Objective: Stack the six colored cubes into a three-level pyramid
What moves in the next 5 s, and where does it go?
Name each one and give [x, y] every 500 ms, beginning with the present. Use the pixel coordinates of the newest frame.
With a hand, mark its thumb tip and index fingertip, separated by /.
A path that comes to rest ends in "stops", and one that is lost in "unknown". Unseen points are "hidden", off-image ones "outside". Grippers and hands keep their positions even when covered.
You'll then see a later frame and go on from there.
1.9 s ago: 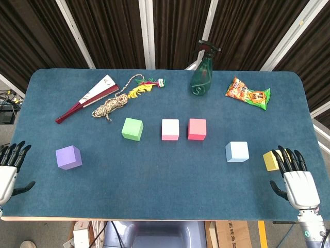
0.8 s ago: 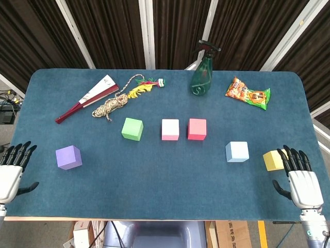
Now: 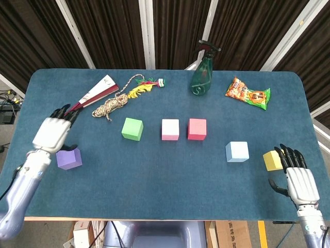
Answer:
green cube: [133, 129] [133, 129] [133, 129] [133, 129] [135, 130] [142, 131] [146, 129] [151, 129] [153, 130] stops
left robot hand: [77, 146]/[82, 107] [104, 135]/[115, 102] [118, 137]/[131, 106] [126, 139]/[139, 110] [133, 139]/[144, 111] [141, 140]/[149, 111] [146, 137]/[152, 108] [151, 137]/[157, 109] [154, 139]/[160, 110] stops

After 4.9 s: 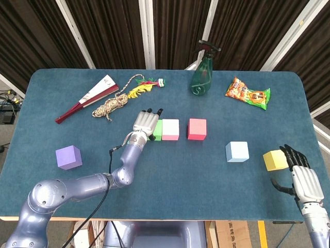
left robot hand: [155, 138]/[162, 110] [150, 141]/[159, 110] [141, 139]/[150, 107] [135, 133]/[143, 103] [137, 133]/[145, 104] [142, 134]/[150, 106] [146, 135]/[155, 107] [144, 135]/[152, 107] [129, 131]/[133, 101] [93, 136]/[89, 100] [58, 144]/[47, 103]
right robot hand: [271, 179]/[280, 147] [272, 179]/[280, 147] [271, 179]/[280, 147] [270, 178]/[279, 146] [270, 178]/[279, 146] [271, 178]/[280, 146] [272, 178]/[282, 146] [273, 179]/[283, 147] [273, 178]/[283, 146] [270, 175]/[281, 144] [256, 166]/[264, 134]

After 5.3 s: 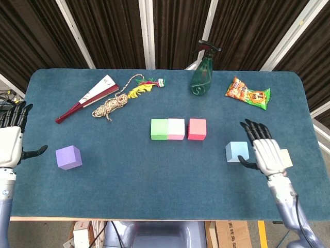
right robot hand: [239, 156]/[241, 122] [214, 148]/[211, 117] [210, 147]/[206, 118] [217, 149]/[212, 122] [219, 152]/[213, 125] [217, 153]/[210, 127] [214, 154]/[208, 129] [212, 155]/[206, 130] [211, 156]/[204, 131] stops

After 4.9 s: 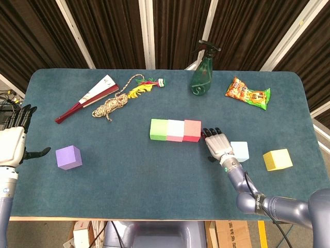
right robot hand: [208, 158]/[201, 133] [211, 153]/[205, 126] [203, 146]/[197, 118] [198, 143]/[192, 117] [194, 142]/[188, 115] [193, 141]/[188, 115] [192, 141]/[187, 116] [192, 142]/[187, 116] [193, 143]/[188, 117] stops

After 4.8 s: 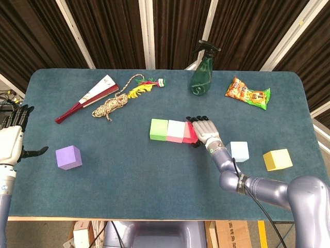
green cube: [159, 130] [159, 130] [159, 130] [159, 130] [159, 130] [159, 130] [157, 130] [155, 130] [151, 130] [148, 130] [146, 130]
pale pink cube: [176, 131] [176, 131] [176, 131] [176, 131] [176, 131] [176, 131] [174, 131] [172, 131] [168, 130] [164, 130] [163, 130]
red cube: [192, 133] [192, 133] [192, 133] [192, 133] [192, 133] [192, 133] [191, 132] [188, 131] [184, 131] [181, 130] [180, 130]
right robot hand: [192, 144]/[187, 118] [197, 145]/[192, 118] [202, 147]/[198, 119] [208, 150]/[204, 122] [211, 155]/[206, 128] [210, 158]/[206, 132] [206, 157]/[202, 131] [203, 156]/[198, 130] [199, 155]/[194, 129] [195, 154]/[190, 128] [195, 153]/[189, 127]

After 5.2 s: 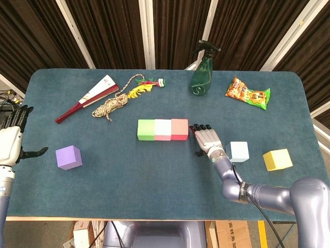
light blue cube: [237, 152] [237, 152] [237, 152] [237, 152] [237, 152] [237, 152] [237, 152] [237, 152] [236, 151] [229, 147] [215, 136]
left robot hand: [47, 148]/[33, 107] [48, 148]/[34, 107] [49, 148]/[34, 107] [50, 148]/[36, 108] [49, 148]/[35, 108] [49, 149]/[35, 109] [53, 151]/[40, 110] [56, 152]/[44, 111] [54, 151]/[42, 110] stops
right robot hand: [195, 152]/[190, 127] [195, 149]/[190, 121] [203, 150]/[199, 120] [198, 145]/[193, 117] [193, 142]/[187, 114] [203, 143]/[197, 115] [228, 151]/[224, 122] [239, 161]/[236, 133] [239, 162]/[237, 135] [232, 156]/[230, 135] [218, 146]/[216, 124]

